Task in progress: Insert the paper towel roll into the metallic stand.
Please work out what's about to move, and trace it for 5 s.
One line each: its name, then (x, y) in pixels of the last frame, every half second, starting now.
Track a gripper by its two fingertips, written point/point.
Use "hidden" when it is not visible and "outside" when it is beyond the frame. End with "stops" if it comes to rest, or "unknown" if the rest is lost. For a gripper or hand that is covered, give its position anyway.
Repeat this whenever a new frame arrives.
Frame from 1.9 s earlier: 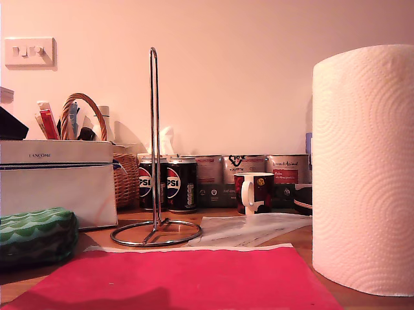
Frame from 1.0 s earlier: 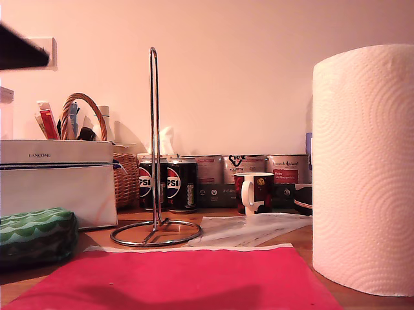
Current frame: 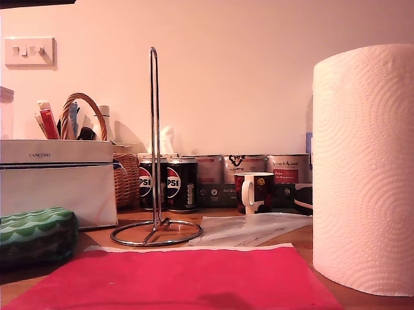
white paper towel roll: (370, 170) (370, 170) (370, 170) (370, 170) (377, 167) (381, 166) (383, 166) stops
left gripper: (75, 0)/(72, 1) (75, 1)/(72, 2) (75, 1)/(72, 3) (75, 2)/(72, 5) (75, 3)/(72, 5) (88, 17)/(82, 19) (103, 35)/(94, 37) (120, 63)/(107, 65) (141, 133)/(127, 132) (155, 158)/(141, 156) (163, 154)/(149, 152)
right gripper: outside outside (368, 41)/(413, 44) (381, 66)/(413, 69) (395, 95)/(413, 98) (401, 99)/(413, 102) (405, 97)/(413, 100) stops

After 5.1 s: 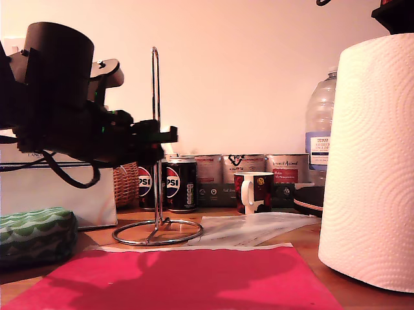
white paper towel roll: (384, 165) (382, 164) (380, 163) (380, 163) (380, 163) (382, 163) (382, 163) (367, 118) (340, 74) (281, 19) hidden
metal wire towel stand: (157, 154) (160, 152) (173, 139) (183, 115) (192, 92) (199, 110) (176, 128) (182, 154) (187, 156) (195, 155) (202, 152)
red padded envelope: (181, 282) (181, 282) (181, 282) (181, 282) (181, 282) (181, 282) (181, 282) (186, 280) (191, 279) (199, 278) (200, 278)
left gripper: (163, 154)/(149, 152) (163, 159)/(157, 158) (176, 146)/(170, 145) (186, 119)/(179, 119) (195, 92)/(188, 92) (202, 99)/(192, 101) (182, 129)/(172, 130) (190, 161)/(179, 160) (194, 165)/(184, 164) (202, 163)/(192, 162) (210, 158)/(199, 158)
right gripper: (407, 96)/(413, 98) (406, 96)/(413, 98) (404, 96)/(413, 99) (404, 96)/(413, 99) (404, 96)/(413, 99) (404, 96)/(413, 99) (404, 96)/(413, 99) (393, 55)/(413, 58) (367, 13)/(387, 18) outside outside

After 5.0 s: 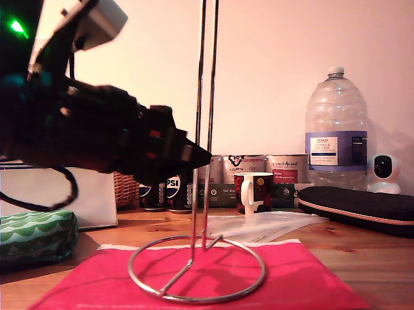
white paper towel roll: hidden hidden hidden hidden hidden hidden hidden hidden hidden (235, 1) (243, 10)
metal wire towel stand: (202, 152) (184, 137) (166, 122) (148, 107) (136, 87) (125, 67) (120, 51) (138, 49) (158, 63) (196, 95) (215, 112)
left gripper: (210, 158)/(199, 158) (191, 143)/(180, 142) (171, 128)/(161, 127) (152, 113)/(142, 111) (141, 91)/(131, 90) (129, 70)/(120, 68) (124, 50)/(115, 49) (145, 41)/(134, 42) (165, 47)/(153, 48) (195, 87)/(183, 87) (214, 107)/(202, 107)

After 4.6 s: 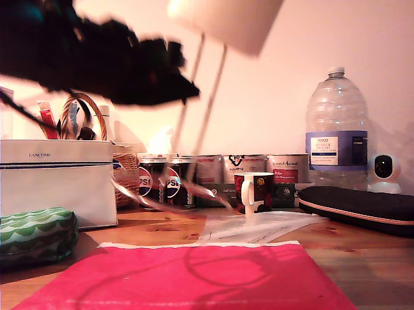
white paper towel roll: (235, 1) (245, 12) (254, 23) (254, 26) (255, 29) (256, 32) (257, 33) (257, 34) (250, 48) (238, 101) (226, 155)
metal wire towel stand: (201, 99) (219, 116) (237, 133) (240, 141) (242, 150) (244, 153) (244, 151) (244, 152) (242, 153) (234, 152) (225, 152)
red padded envelope: (193, 280) (193, 280) (193, 280) (198, 279) (203, 278) (209, 276) (213, 274) (212, 274) (212, 274) (210, 275) (208, 276)
left gripper: (199, 92)/(187, 92) (217, 110)/(206, 111) (236, 129)/(225, 129) (240, 151)/(229, 151) (243, 174)/(232, 172) (243, 189)/(231, 187) (232, 175)/(218, 174) (211, 133)/(197, 136) (193, 91)/(179, 98) (184, 69)/(171, 77) (176, 49)/(163, 59)

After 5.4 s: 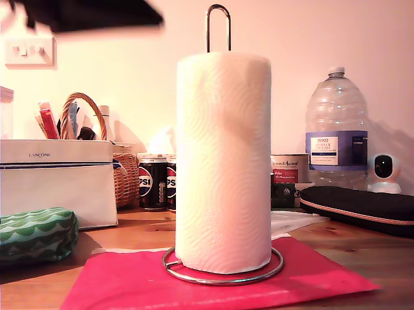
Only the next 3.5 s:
left gripper: (163, 21)/(154, 21) (141, 24)/(134, 25) (117, 27)/(112, 30) (78, 39)/(74, 41) (61, 47)/(58, 49) (44, 57)/(41, 58) (34, 62)/(31, 64) (28, 65)/(25, 67)

